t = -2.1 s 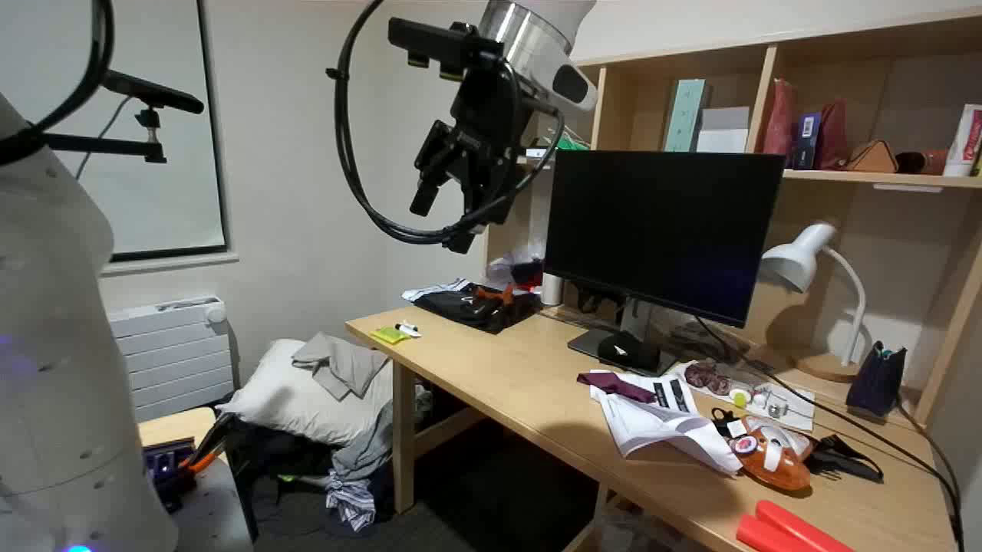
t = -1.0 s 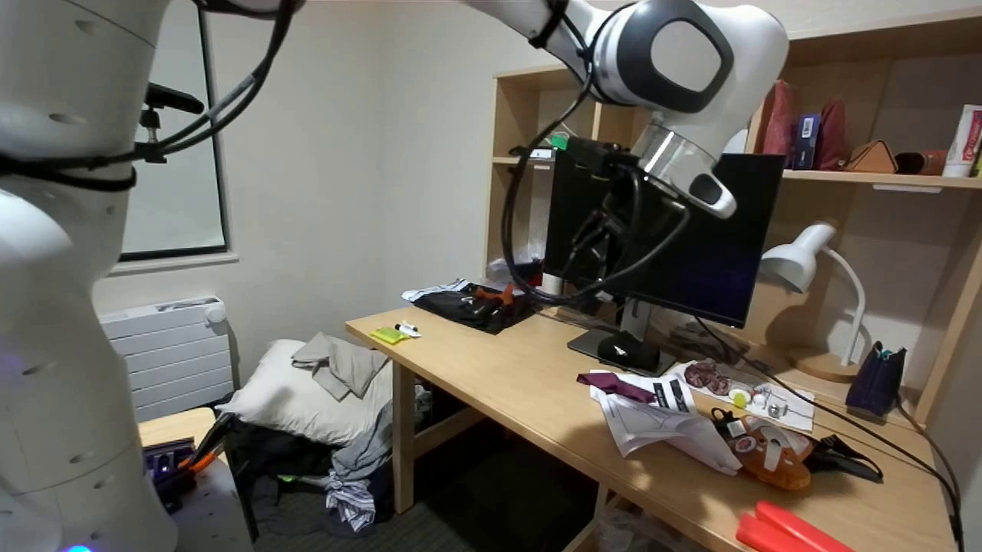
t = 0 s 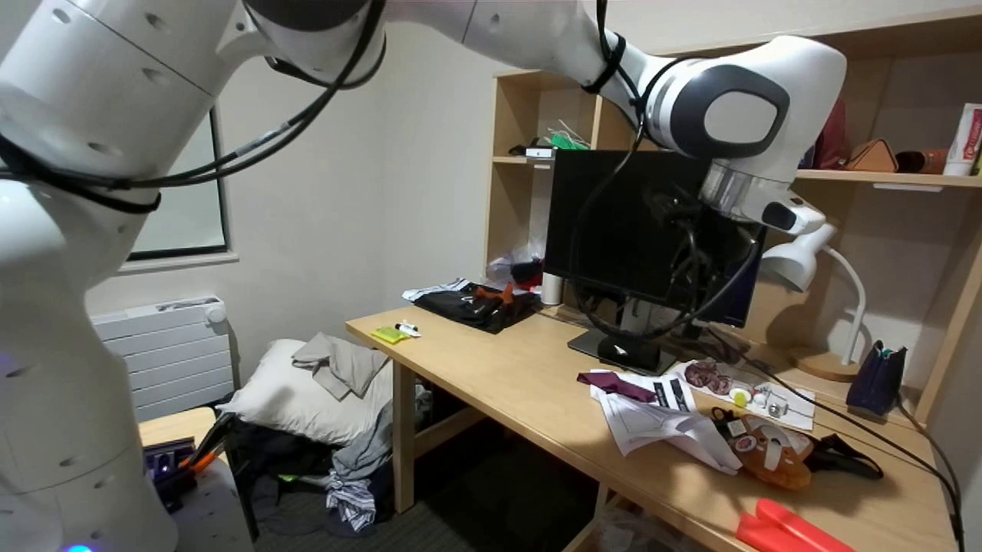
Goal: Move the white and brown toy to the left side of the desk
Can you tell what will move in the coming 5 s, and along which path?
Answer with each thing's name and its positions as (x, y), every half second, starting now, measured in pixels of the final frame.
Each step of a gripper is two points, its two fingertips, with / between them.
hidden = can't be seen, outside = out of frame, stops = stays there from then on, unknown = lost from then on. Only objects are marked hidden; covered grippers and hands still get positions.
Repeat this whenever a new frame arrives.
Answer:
gripper: (688, 337)/(673, 306) (757, 381)/(750, 346) (785, 396)/(786, 361) (794, 400)/(804, 366) (799, 426)/(813, 391) (783, 447)/(796, 412) (757, 460)/(770, 427) (762, 477)/(771, 453) (774, 440)/(777, 432) (763, 353)/(763, 351) (739, 331)/(740, 317)

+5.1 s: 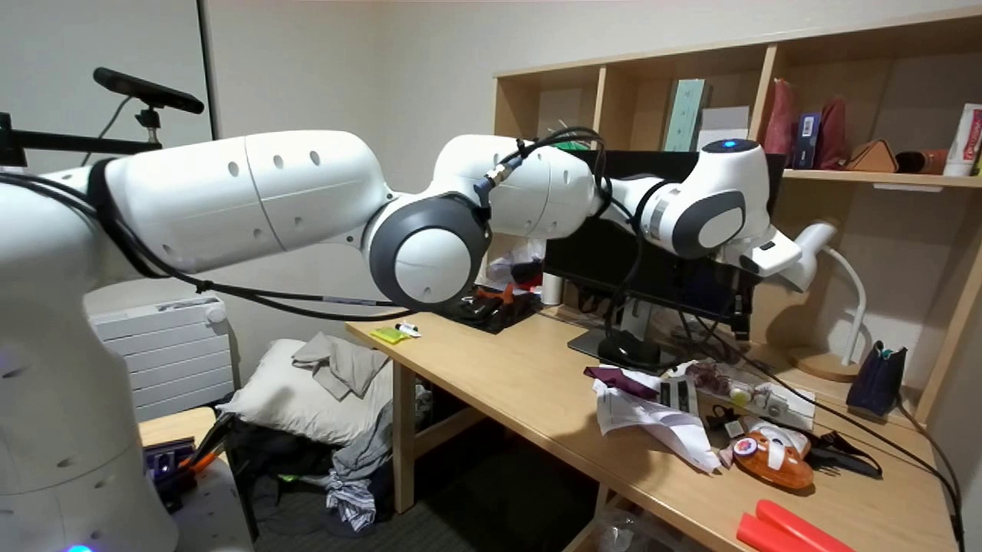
white and brown toy: (772, 457) (772, 457) (776, 457) (780, 458) (784, 454) (776, 384) (728, 323) (695, 313) (661, 316) (614, 318) (601, 317)
gripper: (743, 338)/(744, 322) (758, 411)/(768, 381) (761, 459)/(772, 425) (775, 473)/(784, 439) (779, 458)/(784, 443) (792, 387)/(794, 382) (725, 317)/(725, 313) (695, 313)/(695, 310) (664, 321)/(664, 318) (611, 318)/(609, 315) (607, 318)/(605, 315)

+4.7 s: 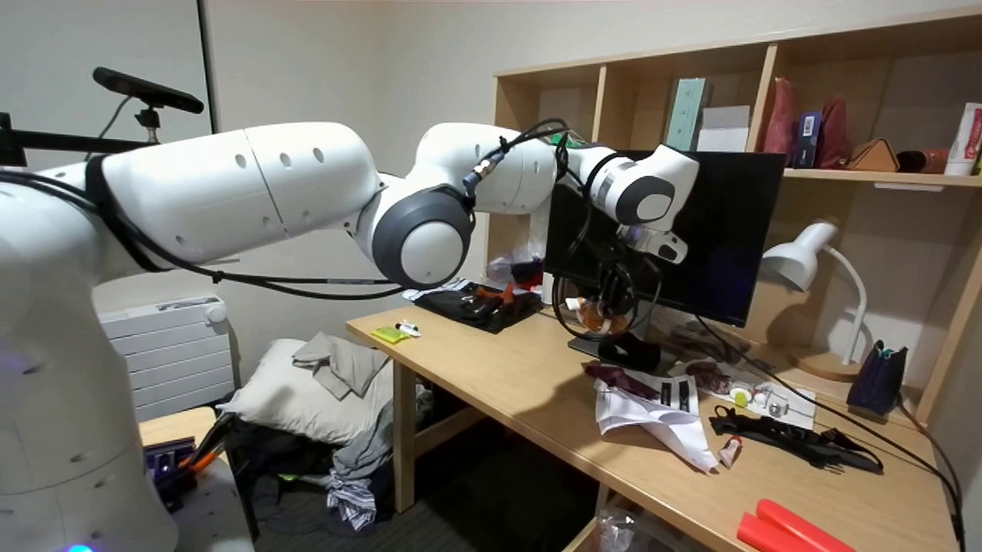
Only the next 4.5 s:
white and brown toy: (601, 317) (596, 317) (518, 309) (509, 308) (481, 314) (461, 320) (441, 326) stops
gripper: (604, 317)/(601, 314) (599, 317)/(596, 314) (516, 309)/(513, 307) (504, 311)/(502, 309) (481, 314)/(479, 311) (448, 329)/(445, 328) (443, 328)/(439, 326) (461, 315)/(444, 304) (496, 284)/(471, 268) (548, 265)/(523, 248)

